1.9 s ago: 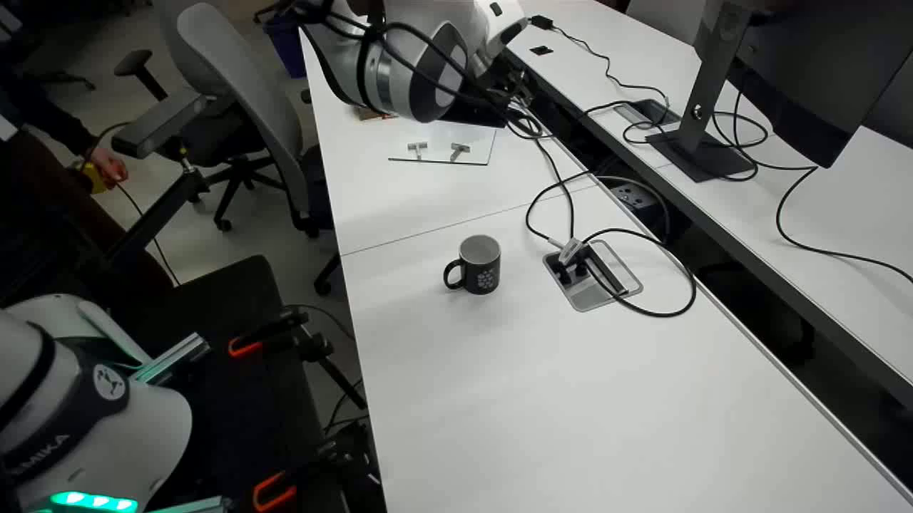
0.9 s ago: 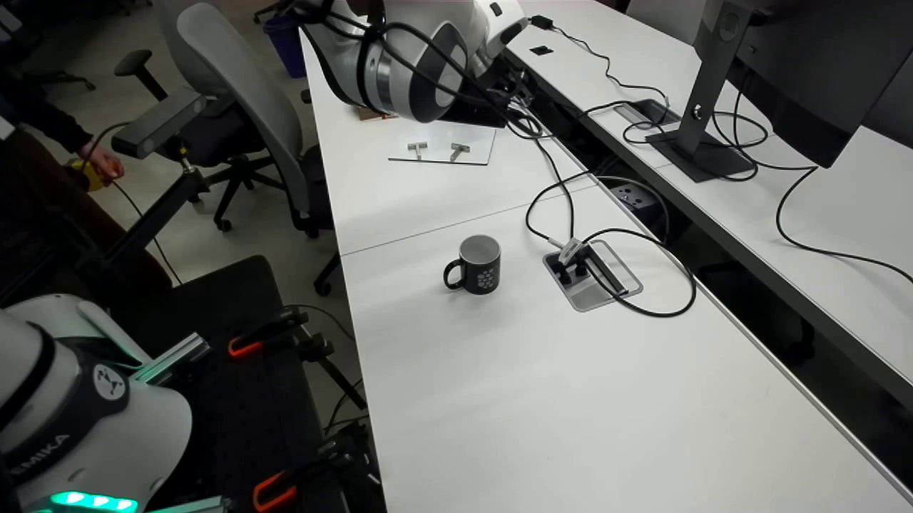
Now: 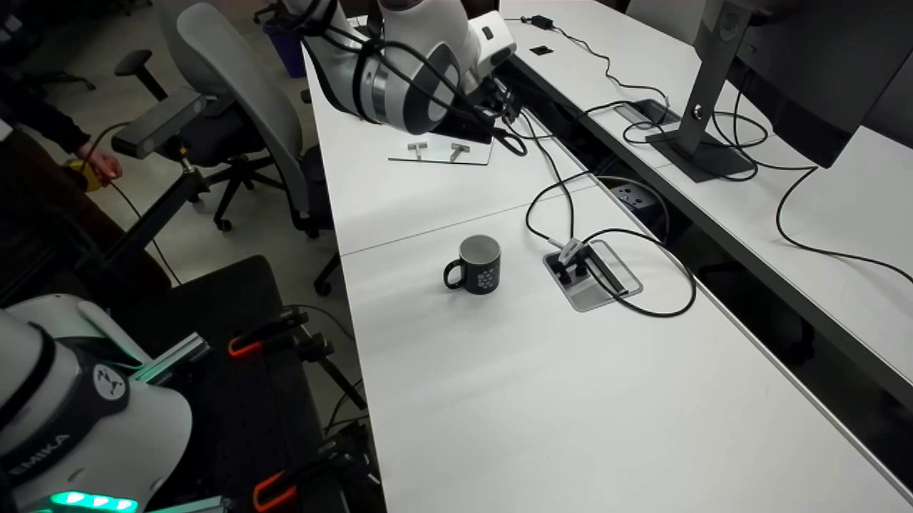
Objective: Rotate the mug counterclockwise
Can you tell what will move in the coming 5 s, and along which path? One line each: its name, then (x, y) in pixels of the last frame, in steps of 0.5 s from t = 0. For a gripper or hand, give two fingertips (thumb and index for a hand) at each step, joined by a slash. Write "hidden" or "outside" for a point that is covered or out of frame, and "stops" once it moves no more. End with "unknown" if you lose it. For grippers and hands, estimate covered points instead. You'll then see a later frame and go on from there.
gripper: (510, 118)/(470, 112) (503, 145)/(465, 132) (496, 154)/(461, 137) (475, 165)/(459, 155) (454, 186)/(454, 186) (448, 208)/(448, 208) (447, 210)/(446, 210) (448, 222)/(448, 222) (444, 234)/(444, 234) (449, 248)/(449, 248) (452, 252)/(452, 252)

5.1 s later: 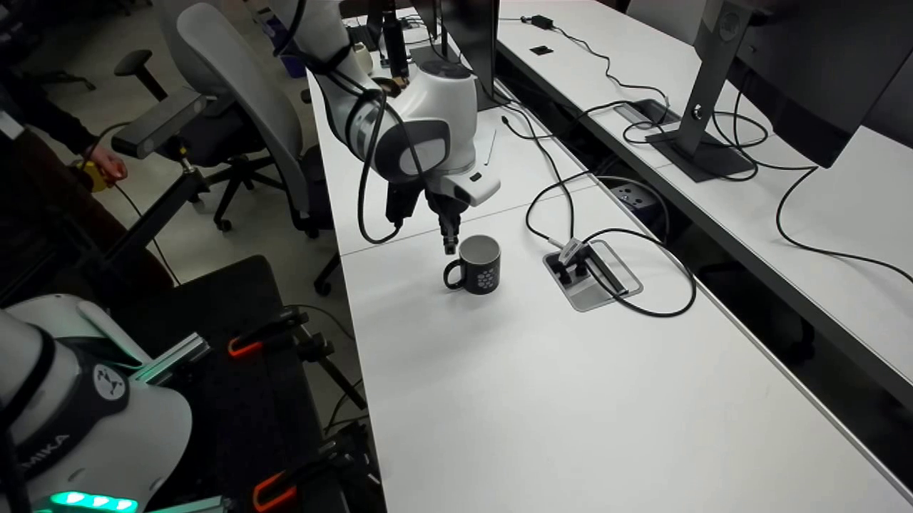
gripper: (452, 253)/(452, 252) (451, 260)/(451, 259) (453, 264)/(453, 264) (451, 271)/(451, 271) (450, 280)/(450, 280) (458, 283)/(459, 283) (460, 284)/(460, 284) (459, 288)/(459, 288) (461, 293)/(461, 292) (468, 298)/(468, 298) (473, 296)/(473, 295)

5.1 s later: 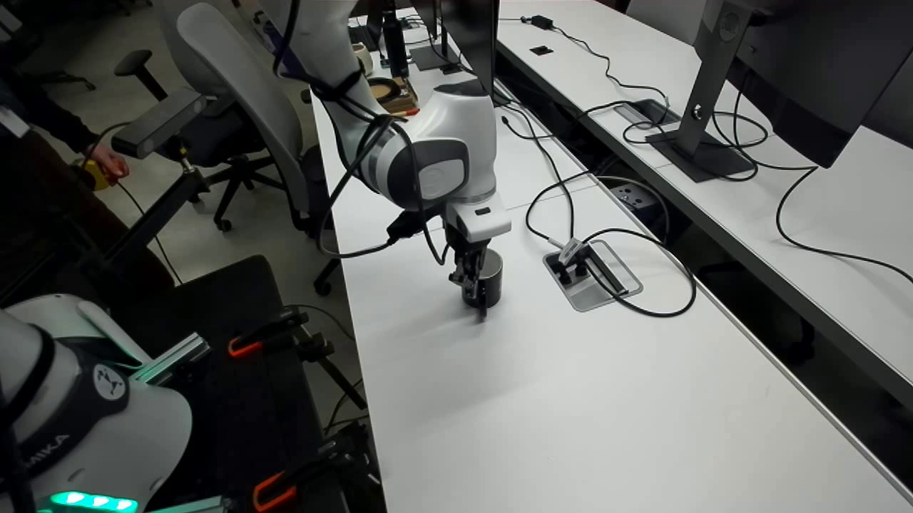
gripper: (473, 295)/(473, 295) (477, 298)/(478, 298) (488, 299)/(488, 299) (492, 294)/(492, 294) (491, 293)/(491, 292) (474, 294)/(474, 294) (475, 298)/(475, 298) (484, 295)/(484, 295) (490, 294)/(490, 293) (497, 290)/(497, 290) (502, 284)/(503, 284)

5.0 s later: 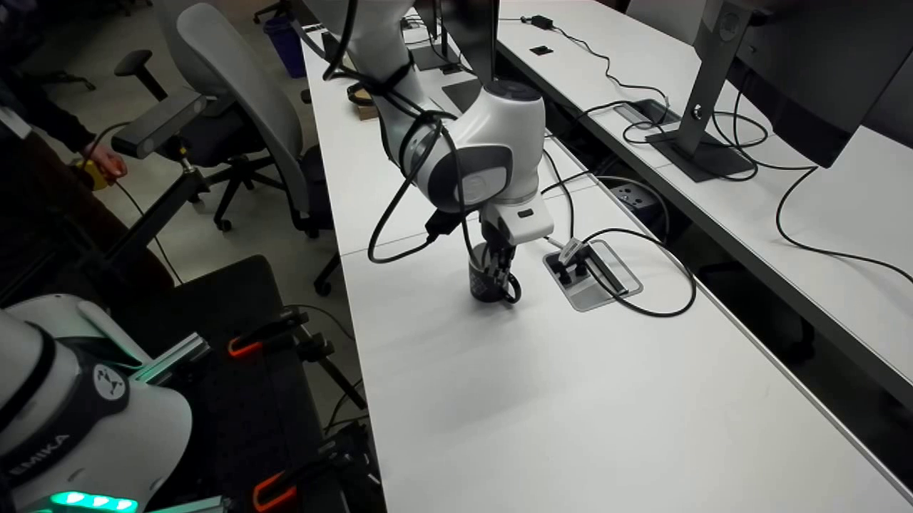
gripper: (502, 284)/(503, 284) (506, 280)/(506, 280) (506, 280)/(506, 279) (509, 277)/(509, 277) (515, 273)/(515, 272) (510, 283)/(510, 282) (507, 286)/(507, 285) (506, 285)/(506, 284) (508, 281)/(508, 280) (515, 277)/(515, 277) (518, 270)/(518, 269)

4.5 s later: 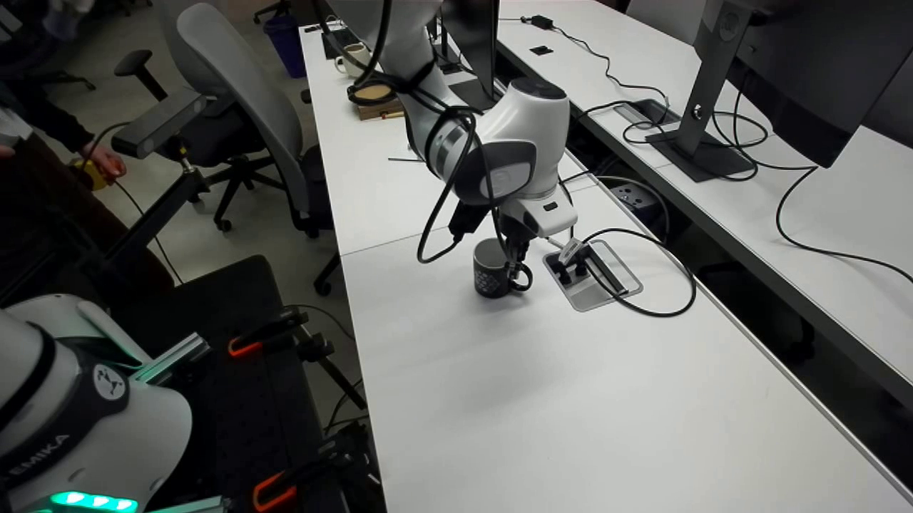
black mug: (495, 268) (495, 265) (495, 261) (498, 258) (499, 257) (500, 256) (501, 255) (502, 254) stops
hand on the left: (0, 137)/(14, 151) (2, 127)/(24, 150) (4, 117)/(34, 148) (3, 123)/(38, 142) (3, 121)/(41, 135) (5, 122)/(45, 135) stops
gripper: (514, 277)/(515, 277) (518, 270)/(518, 270) (519, 264)/(519, 264) (523, 259)/(523, 259) (525, 254)/(525, 253) (529, 247)/(529, 247) (530, 245)/(530, 245) (531, 242)/(531, 242) (529, 239)/(529, 239) (527, 235)/(526, 235) (523, 231)/(523, 231)

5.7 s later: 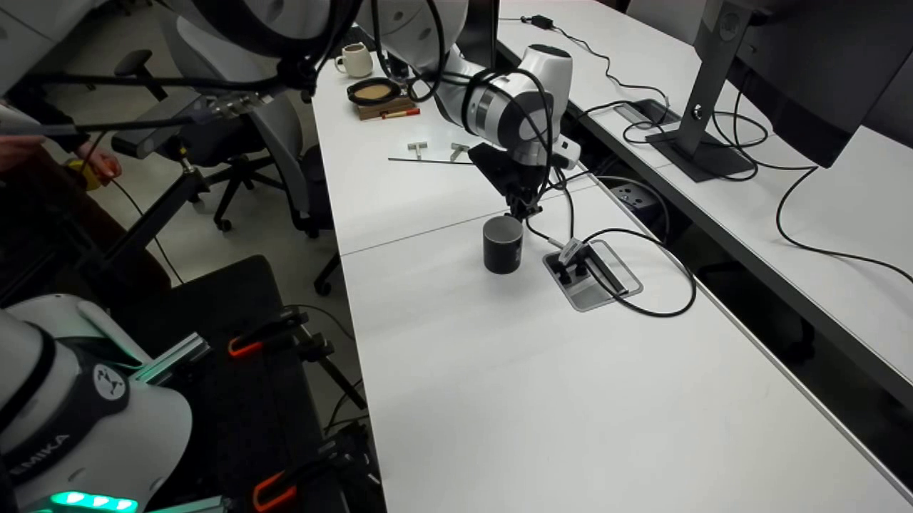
hand on the left: (3, 124)/(43, 140) (2, 129)/(29, 145) (0, 133)/(17, 145) outside outside outside outside (1, 103)/(9, 114) (4, 105)/(15, 124) stops

